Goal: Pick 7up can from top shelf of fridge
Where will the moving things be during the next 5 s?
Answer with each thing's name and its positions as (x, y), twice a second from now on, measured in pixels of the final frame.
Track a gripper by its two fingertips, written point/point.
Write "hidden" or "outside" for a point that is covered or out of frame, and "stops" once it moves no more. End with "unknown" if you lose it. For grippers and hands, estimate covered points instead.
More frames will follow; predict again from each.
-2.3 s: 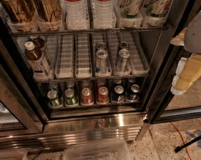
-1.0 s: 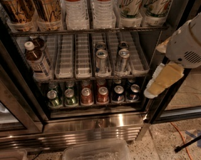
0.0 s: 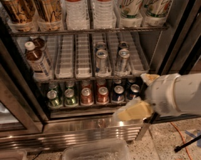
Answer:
robot gripper with yellow fingers: (114, 116)/(142, 76) (110, 114)/(141, 76) (106, 112)/(141, 76) (103, 105)/(143, 73) (104, 87)/(150, 61) (103, 83)/(153, 56) (106, 78)/(157, 51) (109, 71)/(162, 46) (113, 63)/(166, 40) (112, 62)/(165, 40) (111, 56)/(166, 35)

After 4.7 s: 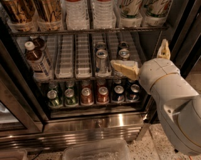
robot gripper with yellow fingers: (111, 62)/(165, 40) (113, 53)/(168, 33) (117, 49)/(172, 31) (120, 47)/(175, 31) (121, 45)/(177, 29) (123, 42)/(180, 27) (125, 40)/(183, 27) (128, 39)/(187, 29) (131, 38)/(190, 30) (135, 36)/(190, 30) (140, 33)/(183, 28)

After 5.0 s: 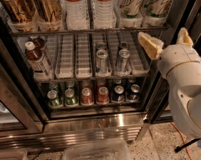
robot gripper with yellow fingers: (140, 33)/(183, 28) (146, 31)/(176, 28) (144, 29)/(178, 26) (144, 26)/(177, 22) (144, 23)/(176, 19) (146, 17)/(176, 13) (145, 13)/(174, 9) (145, 6)/(172, 2) (147, 5)/(169, 2) stops

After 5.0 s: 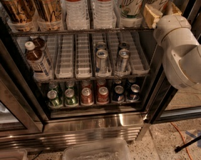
white and green 7up can: (156, 8) (156, 7) (158, 5) (159, 3) (161, 2) (161, 4) (158, 11) (157, 19) (152, 28) (144, 33) (127, 46)
robot gripper with yellow fingers: (146, 5)/(169, 2) (146, 3)/(170, 1) (147, 0)/(171, 0) (148, 0)/(172, 0) (150, 0)/(174, 0) (149, 4)/(175, 2) (144, 14)/(171, 6) (143, 26)/(170, 16) (138, 37)/(164, 25) (131, 43)/(157, 29) (115, 58)/(140, 39)

